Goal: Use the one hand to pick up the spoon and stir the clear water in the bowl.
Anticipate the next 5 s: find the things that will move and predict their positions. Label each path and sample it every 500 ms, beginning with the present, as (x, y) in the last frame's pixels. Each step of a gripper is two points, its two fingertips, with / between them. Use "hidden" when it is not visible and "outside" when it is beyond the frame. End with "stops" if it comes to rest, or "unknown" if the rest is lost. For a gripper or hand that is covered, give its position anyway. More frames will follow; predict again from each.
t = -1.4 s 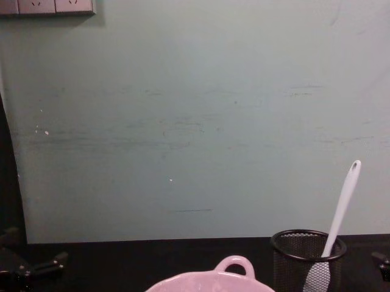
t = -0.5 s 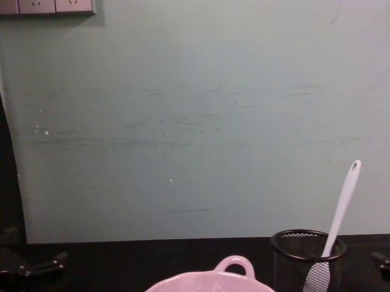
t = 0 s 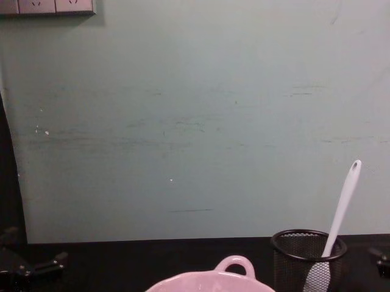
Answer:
white spatula: (329, 246) (329, 246) (329, 246) (329, 246) (329, 246) (329, 246) (329, 246) (329, 246) (329, 246) (327, 245) (329, 223)
robot's right gripper: (375, 257)/outside (384, 204)/outside (382, 165)/outside (356, 176)/(389, 201) (336, 176)/(370, 200) (327, 182)/(363, 201) (321, 180)/(358, 197) (322, 180)/(357, 196) (330, 184)/(349, 193) (339, 187)/(344, 190) (336, 168)/(342, 169)

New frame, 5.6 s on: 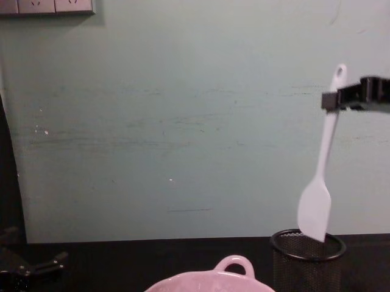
white spatula: (322, 161) (277, 159) (235, 196) (203, 236) (204, 246) (204, 245) (198, 239) (187, 238) (182, 246) (186, 253) (202, 254)
robot's right gripper: (327, 103)/(332, 104) (273, 87)/(278, 89) (244, 127)/(248, 128) (198, 174)/(202, 174) (197, 186)/(201, 185) (196, 185)/(201, 184) (186, 176)/(191, 174) (174, 179)/(178, 177) (172, 186)/(177, 184) (173, 194)/(178, 191) (193, 196)/(197, 193)

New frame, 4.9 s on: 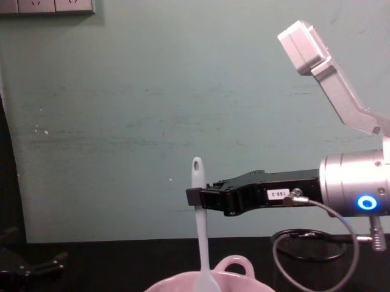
white spatula: (204, 253) (196, 258) (182, 255) (187, 254) (208, 255) (212, 252) (215, 249) (206, 252) (186, 258) (192, 256) (201, 260)
robot's right gripper: (190, 195)/(195, 192) (185, 199)/(190, 196) (153, 202)/(158, 199) (172, 195)/(177, 192) (189, 200)/(194, 196) (153, 194)/(159, 191) (184, 183)/(189, 180) (203, 195)/(208, 192) (164, 198)/(170, 194) (180, 199)/(185, 196) (194, 199)/(200, 195)

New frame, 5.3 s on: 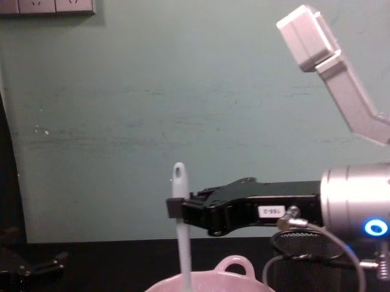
white spatula: (186, 268) (163, 264) (190, 259) (199, 251) (204, 211) (219, 199) (233, 198) (254, 192) (287, 167) (323, 157) (330, 169)
robot's right gripper: (174, 206)/(179, 202) (151, 206)/(157, 202) (184, 203)/(189, 199) (192, 210)/(198, 206) (202, 159)/(208, 156) (221, 132)/(226, 130) (242, 140)/(247, 140) (263, 131)/(269, 132) (304, 104)/(309, 105) (343, 95)/(349, 96) (341, 114)/(347, 114)

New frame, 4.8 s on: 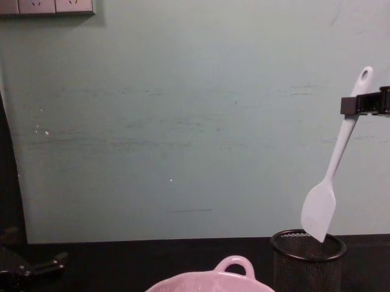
white spatula: (334, 162) (325, 181) (316, 207) (319, 224) (323, 238) (325, 244) (329, 246) (329, 247) (330, 247) (332, 247) (335, 248)
robot's right gripper: (345, 106)/(351, 106) (333, 127)/(338, 127) (322, 154)/(328, 154) (325, 173)/(330, 173) (331, 185)/(337, 185) (333, 192)/(339, 192) (340, 195)/(346, 196) (344, 195)/(350, 196) (343, 197)/(349, 198) (335, 195)/(353, 199) (325, 192)/(362, 201)

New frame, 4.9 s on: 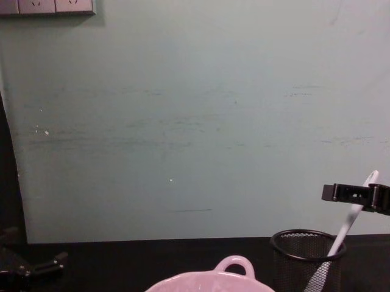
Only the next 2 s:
robot's right gripper: (327, 192)/(360, 201) (326, 194)/(368, 204) (341, 199)/(387, 207) (385, 201)/outside outside

